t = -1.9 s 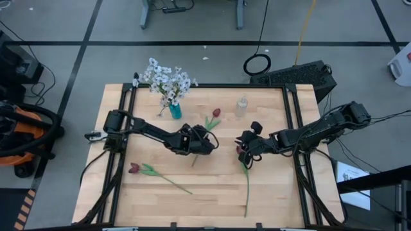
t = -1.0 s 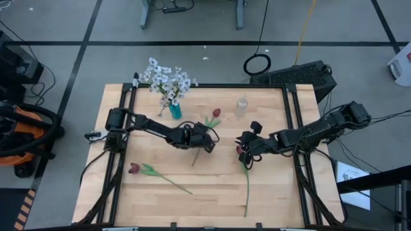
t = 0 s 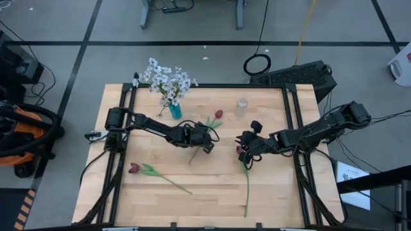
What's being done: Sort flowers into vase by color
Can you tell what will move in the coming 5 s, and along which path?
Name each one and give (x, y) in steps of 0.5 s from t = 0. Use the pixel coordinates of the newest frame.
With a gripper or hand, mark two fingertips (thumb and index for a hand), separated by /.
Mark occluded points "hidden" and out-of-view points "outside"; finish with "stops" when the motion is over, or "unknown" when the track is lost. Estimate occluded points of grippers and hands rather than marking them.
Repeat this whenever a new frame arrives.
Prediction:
red tulip with green stem: (207, 133) (209, 131) (211, 129) (216, 126) (225, 121) (232, 121) (237, 124) (240, 128) (241, 132) stops
robot's left gripper: (203, 137)/(205, 138) (204, 136)/(204, 136) (206, 132)/(206, 132) (212, 127)/(212, 127) (218, 121)/(218, 121) (223, 124)/(223, 125) (226, 129)/(226, 129) (231, 133)/(231, 133) (232, 136)/(232, 136) stops
robot's right gripper: (235, 140)/(236, 138) (235, 140)/(236, 138) (236, 141)/(237, 139) (235, 146)/(236, 144) (227, 140)/(228, 138) (229, 131)/(230, 129) (228, 137)/(228, 127) (228, 140)/(227, 127) (234, 142)/(233, 129) (241, 140)/(239, 126) (239, 141)/(237, 126)

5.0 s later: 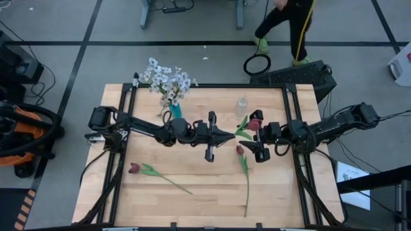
red tulip with green stem: (241, 132) (242, 131) (242, 131) (243, 130) (242, 131) (253, 112) (250, 94) (242, 80) (237, 77) (237, 75) (239, 73)
human hand: (277, 6)/(281, 10) (344, 17)/(341, 27) outside outside outside outside outside outside outside outside outside
robot's left gripper: (234, 136)/(234, 136) (236, 135)/(236, 136) (236, 135)/(236, 135) (236, 135)/(236, 135) (236, 131)/(236, 143) (225, 129)/(226, 144) (219, 135)/(221, 148) (218, 138)/(219, 149) stops
robot's right gripper: (239, 141)/(237, 126) (239, 140)/(237, 126) (236, 138)/(235, 126) (235, 133)/(235, 131) (234, 132)/(234, 132) (247, 115)/(247, 115) (244, 92)/(244, 92) (241, 79)/(241, 79) (235, 77)/(235, 77) (236, 77)/(237, 76) (237, 75)/(238, 75)

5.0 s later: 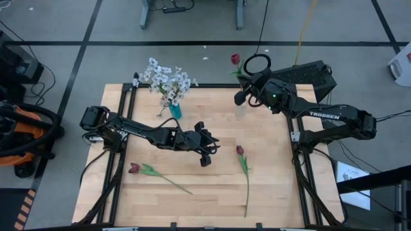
red tulip with green stem: (239, 73) (236, 74) (235, 76) (236, 77) (237, 79) (240, 84) stops
robot's left gripper: (219, 140)/(220, 146) (219, 141)/(220, 147) (219, 142)/(220, 147) (219, 142)/(220, 147) (219, 142)/(220, 147) (218, 142)/(219, 147) (218, 141)/(219, 146) (218, 141)/(219, 147) (218, 144)/(218, 149) (207, 160)/(208, 166) (198, 172)/(198, 178)
robot's right gripper: (237, 75)/(238, 75) (235, 78)/(235, 78) (235, 80)/(235, 80) (237, 82)/(237, 82) (236, 85)/(239, 83) (234, 90)/(242, 85) (240, 93)/(249, 87) (246, 99)/(255, 91) (252, 122)/(258, 113) (251, 142)/(256, 133) (247, 154)/(253, 145)

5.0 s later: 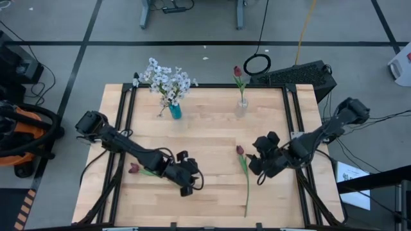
red tulip with open petal: (155, 175) (155, 175) (155, 175) (155, 175) (155, 175) (155, 175) (156, 174) (157, 174) (158, 174) (159, 171) (161, 169)
robot's left gripper: (198, 172)/(198, 178) (186, 178)/(188, 183) (176, 190)/(179, 194) (163, 190)/(167, 193) (164, 190)/(168, 192) (165, 181)/(170, 182) (166, 180)/(171, 180) (168, 180)/(173, 180) (167, 179)/(172, 179) (168, 179)/(173, 180) (173, 178)/(178, 180)
robot's right gripper: (247, 154)/(253, 145) (242, 161)/(248, 152) (237, 172)/(242, 162) (234, 175)/(238, 164) (233, 176)/(237, 165) stops

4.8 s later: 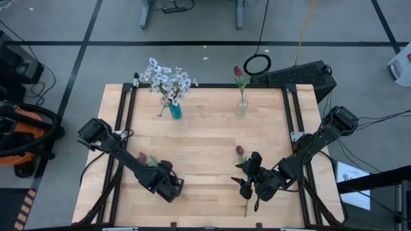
red tulip with open petal: (159, 169) (164, 167) (169, 165) (175, 164) (186, 166) (196, 167) (209, 166) (220, 167) (224, 178) (231, 179) (238, 180)
robot's left gripper: (169, 179)/(174, 180) (174, 179)/(178, 182) (175, 174)/(180, 174) (176, 173)/(180, 174) (177, 172)/(177, 172) (188, 177)/(188, 177) (205, 178)/(205, 178) (213, 174)/(213, 174) (216, 182)/(216, 182) (228, 181)/(228, 181) (233, 184)/(233, 184)
robot's right gripper: (231, 177)/(236, 166) (231, 178)/(236, 167) (232, 178)/(235, 167) (231, 179)/(235, 168) (231, 179)/(235, 167) (233, 179)/(237, 168) (232, 185)/(235, 172) (236, 175)/(240, 163) (238, 185)/(237, 170) (243, 186)/(240, 170) (237, 193)/(235, 176)

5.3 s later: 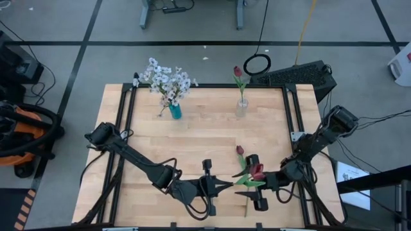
red tulip with open petal: (243, 180) (243, 181) (245, 180) (246, 178) (254, 161) (266, 133) (277, 109) (282, 96) (286, 86) (281, 81) (266, 78)
robot's left gripper: (233, 184)/(233, 184) (232, 184)/(232, 184) (232, 184)/(232, 185) (224, 175)/(228, 188) (209, 174)/(215, 189) (207, 170)/(214, 185) (207, 170)/(214, 185) (210, 170)/(215, 180) (219, 163)/(220, 164) (222, 150)/(223, 151) (222, 148)/(222, 149)
robot's right gripper: (235, 193)/(233, 178) (234, 189)/(233, 183) (234, 186)/(234, 185) (234, 184)/(234, 184) (242, 167)/(242, 167) (253, 143)/(253, 143) (268, 109)/(268, 109) (270, 100)/(270, 100) (272, 91)/(272, 91) (272, 75)/(272, 75) (258, 82)/(258, 82)

